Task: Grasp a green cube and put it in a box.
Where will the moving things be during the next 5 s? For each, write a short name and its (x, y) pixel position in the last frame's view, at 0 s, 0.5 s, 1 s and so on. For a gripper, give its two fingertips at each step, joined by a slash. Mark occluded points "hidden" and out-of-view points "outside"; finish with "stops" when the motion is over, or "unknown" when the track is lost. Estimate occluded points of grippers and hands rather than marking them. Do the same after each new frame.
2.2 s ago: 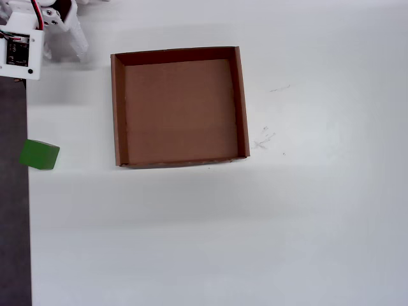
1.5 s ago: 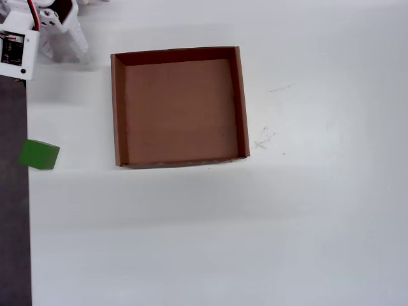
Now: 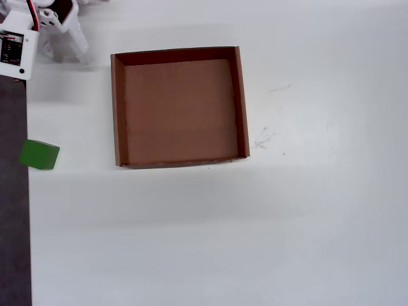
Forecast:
white robot gripper: (87, 62)/(52, 57) (72, 75)/(37, 71) (57, 88)/(21, 84) (42, 101)/(5, 97) (37, 120)/(0, 115) (36, 148)/(0, 142) (43, 164)/(4, 157) (55, 165)/(17, 158) (62, 166)/(24, 157) (59, 164)/(22, 156) (56, 162)/(25, 155)

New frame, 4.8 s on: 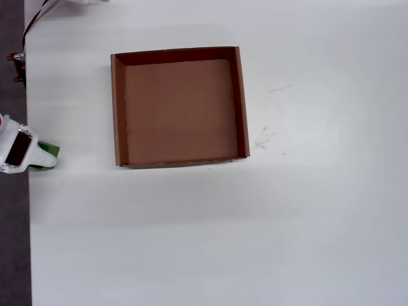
green cube: (40, 155) (42, 154) (54, 159) (127, 103) (148, 94) (152, 101) (154, 105) (155, 107) stops
white robot gripper: (55, 163)/(22, 155) (57, 161)/(30, 155) (74, 162)/(41, 160) (143, 98)/(112, 107) (163, 88)/(134, 99) (167, 96)/(139, 107) (169, 100)/(141, 111) (170, 101)/(139, 112) (170, 103)/(138, 113) (138, 90)/(102, 96) (100, 61)/(64, 62)

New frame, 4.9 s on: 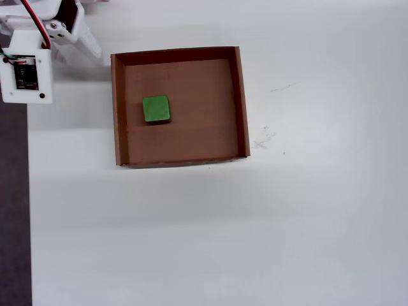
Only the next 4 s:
white robot gripper: (102, 62)/(65, 64) (93, 59)/(60, 55) (86, 64)/(54, 55) stops

